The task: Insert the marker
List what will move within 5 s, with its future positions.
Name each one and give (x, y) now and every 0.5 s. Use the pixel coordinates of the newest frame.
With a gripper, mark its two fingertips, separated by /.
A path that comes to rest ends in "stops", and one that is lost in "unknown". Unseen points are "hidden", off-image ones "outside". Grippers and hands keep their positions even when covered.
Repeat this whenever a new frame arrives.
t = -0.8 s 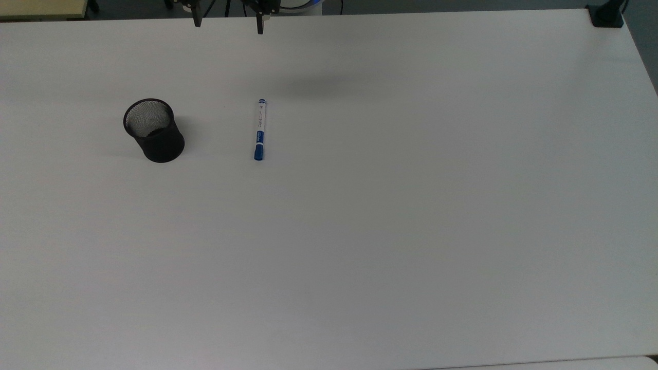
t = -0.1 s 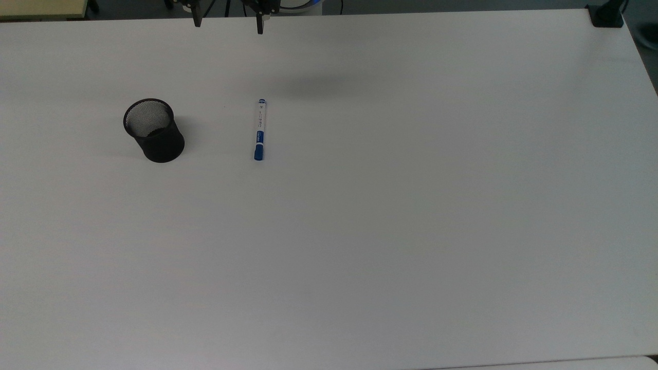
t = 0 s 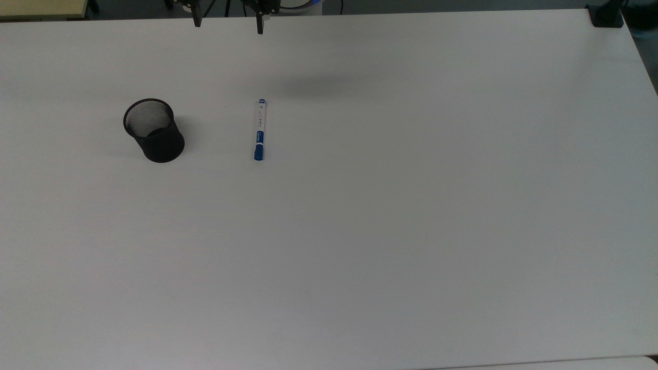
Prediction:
blue and white marker: (260, 129) (260, 129) (260, 129) (260, 129) (260, 129) (260, 129) (253, 129) (215, 119) (154, 103) (131, 104) (139, 112)
gripper: (201, 23)/(259, 29) (199, 23)/(257, 28) (185, 58)/(240, 60) (205, 112)/(254, 115) (233, 139)/(277, 144) (242, 151)/(277, 155) (253, 160)/(262, 162) (210, 138)/(220, 140) (126, 113)/(137, 116) (98, 117)/(109, 120) (117, 127)/(128, 130)

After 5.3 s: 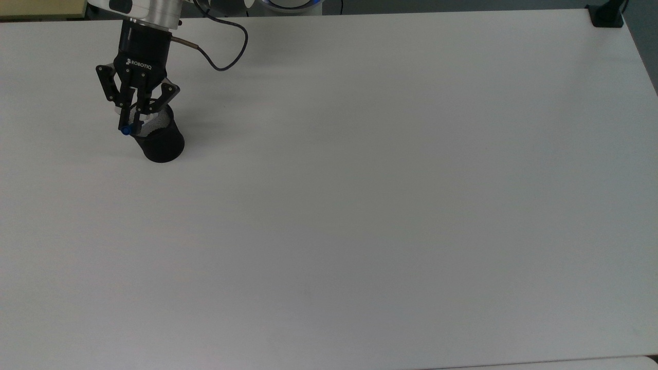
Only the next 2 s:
blue and white marker: (146, 118) (145, 130) (158, 123) stops
gripper: (123, 133)/(133, 136) (123, 134)/(136, 138) (104, 125)/(143, 136) (97, 110)/(149, 125) (126, 50)/(182, 63)

